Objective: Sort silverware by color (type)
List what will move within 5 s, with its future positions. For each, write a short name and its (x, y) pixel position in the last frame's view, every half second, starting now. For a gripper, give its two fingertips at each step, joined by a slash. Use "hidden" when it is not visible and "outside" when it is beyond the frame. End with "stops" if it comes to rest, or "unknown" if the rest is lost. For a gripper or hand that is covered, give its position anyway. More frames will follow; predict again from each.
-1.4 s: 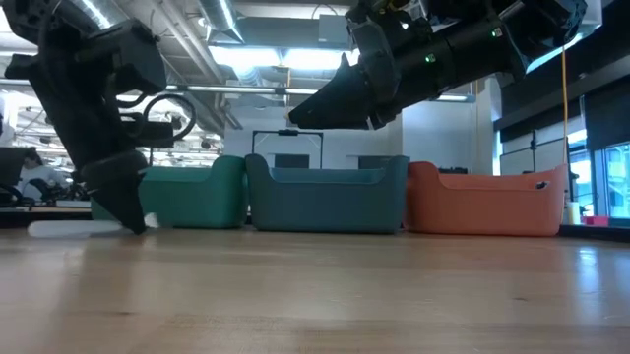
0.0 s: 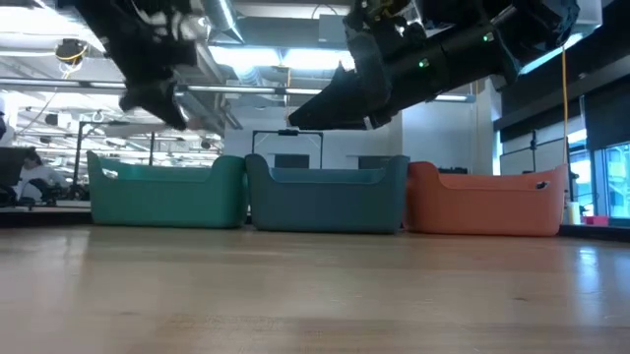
robot's left gripper: (182, 127)/(182, 127) (202, 146)/(203, 147) (199, 175)/(199, 175) (205, 156)/(208, 158) (222, 117)/(219, 115) (216, 83)/(207, 76) (197, 70)/(184, 60) (199, 75)/(187, 66) stops
robot's right gripper: (293, 121)/(300, 126) (293, 128)/(301, 131) (293, 129)/(301, 133) (297, 124)/(304, 129) (386, 80)/(387, 87) (620, 103)/(607, 122) outside outside outside outside outside

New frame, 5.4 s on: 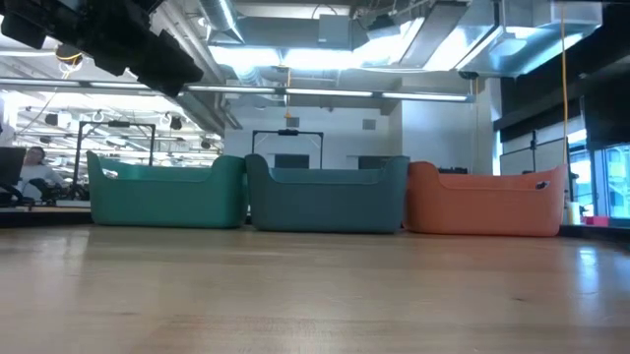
thin metal fork: hidden (476, 151) (359, 116) (335, 101) (330, 105) (328, 137) (324, 173) hidden hidden hidden hidden
robot's right gripper: outside (474, 157)/(474, 157) (350, 110)/(350, 110) (324, 93)/(324, 93) (328, 102)/(328, 102) (325, 135)/(325, 135) (324, 173)/(324, 173) (319, 169)/(324, 167) (405, 79)/(405, 86) outside outside

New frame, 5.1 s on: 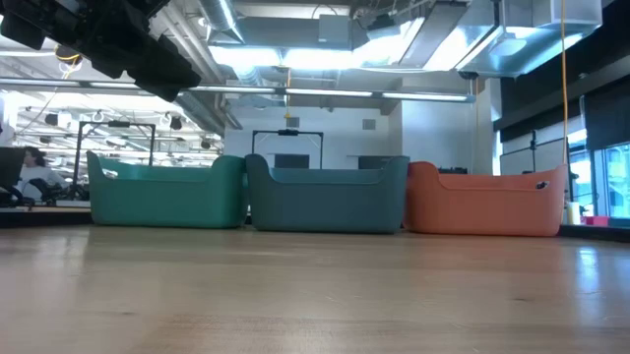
pink-handled fork: hidden hidden hidden hidden (575, 162) (604, 148) (577, 138) (510, 133) (487, 142) (475, 155) (462, 168)
robot's right gripper: outside outside outside outside (574, 180)/(574, 180) (621, 151)/(621, 151) (561, 136)/(561, 136) (482, 128)/(482, 128) (465, 148)/(465, 148) (450, 152)/(450, 152) (440, 161)/(440, 161)

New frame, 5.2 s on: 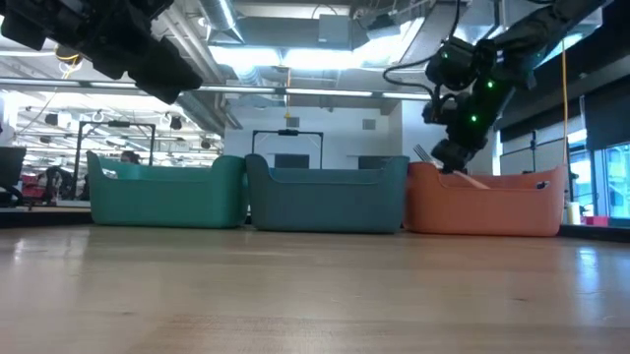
robot's left gripper: (198, 83)/(187, 73) (199, 81)/(188, 72) (209, 83)/(200, 75) (193, 72)/(192, 72) (163, 79)/(163, 79) (152, 79)/(152, 79) (145, 81)/(144, 81) (138, 81)/(138, 80) stops
robot's right gripper: (444, 170)/(444, 170) (447, 182)/(452, 179) (410, 106)/(415, 108) (424, 115)/(422, 119) (456, 92)/(456, 92) (471, 107)/(471, 107) (480, 107)/(480, 107) (509, 86)/(509, 86) (520, 79)/(520, 79) stops

